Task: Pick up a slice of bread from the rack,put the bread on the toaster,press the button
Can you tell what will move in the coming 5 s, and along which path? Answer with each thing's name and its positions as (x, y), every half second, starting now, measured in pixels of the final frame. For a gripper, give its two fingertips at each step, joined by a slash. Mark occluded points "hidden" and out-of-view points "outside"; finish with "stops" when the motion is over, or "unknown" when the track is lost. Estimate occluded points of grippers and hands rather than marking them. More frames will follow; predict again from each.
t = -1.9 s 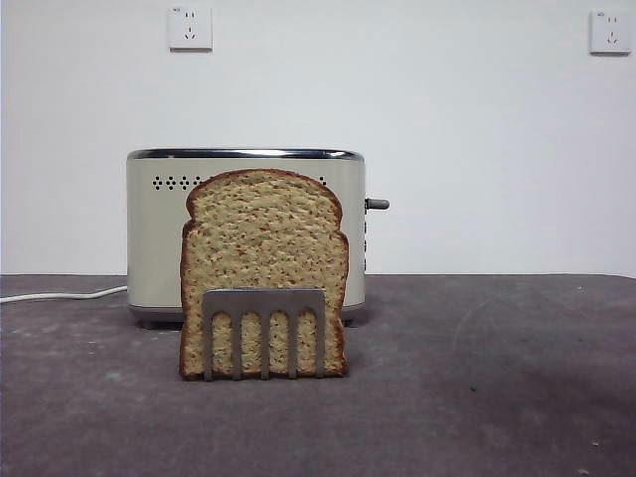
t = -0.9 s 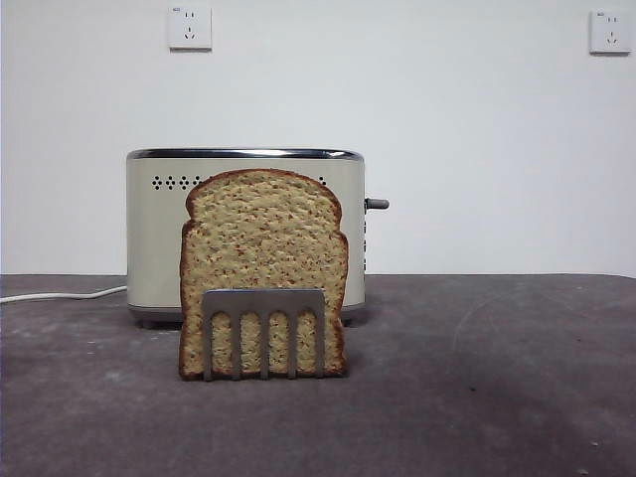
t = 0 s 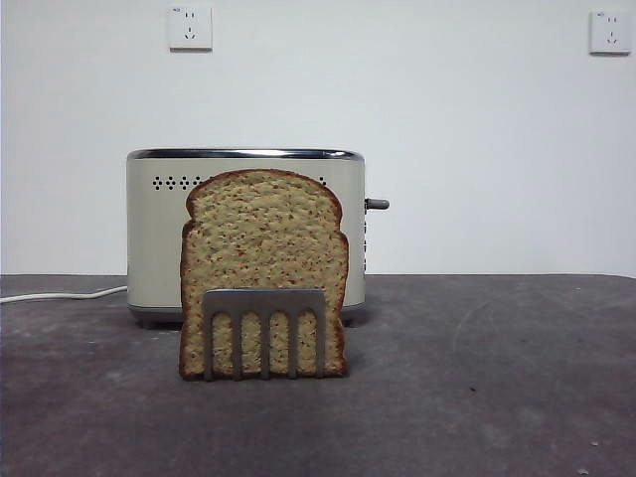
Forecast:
slice of bread: (264, 275) (264, 275) (264, 275) (264, 275) (264, 275) (264, 275) (265, 269) (258, 83) (242, 43) (236, 61) (238, 110)
left gripper: outside outside outside outside (253, 90)/(258, 66) (269, 185)/(268, 173) (275, 198)/(273, 192) outside outside outside (241, 57)/(240, 53)

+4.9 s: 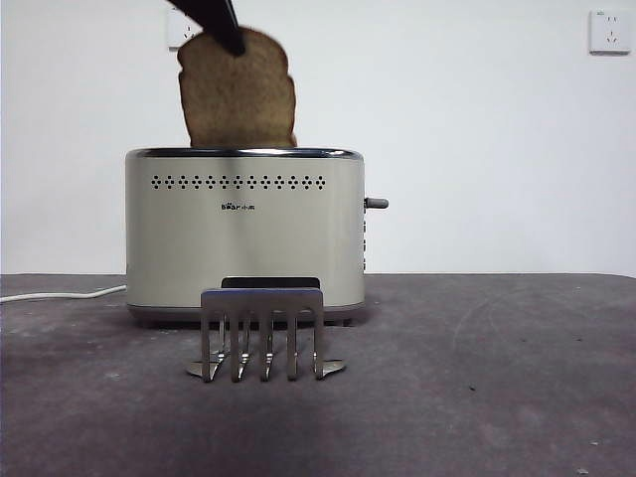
slice of bread: (237, 100) (238, 146) (238, 171) (238, 171) (238, 171) (238, 180) (238, 198) (237, 211) (237, 200) (236, 168) (235, 169)
grey toaster lever: (377, 204) (377, 205) (378, 206) (378, 206) (378, 206) (378, 215) (378, 235) (378, 251) (378, 239) (377, 203) (377, 204)
left gripper: (240, 54)/(238, 50) (248, 70)/(247, 67) (252, 79)/(251, 77) outside outside outside outside outside outside outside outside
right gripper: outside outside outside (411, 108)/(412, 105) (386, 168)/(387, 165) (379, 202)/(380, 199) (379, 227)/(380, 224) (380, 243)/(381, 241) (382, 222)/(383, 219) (409, 113)/(411, 110) outside

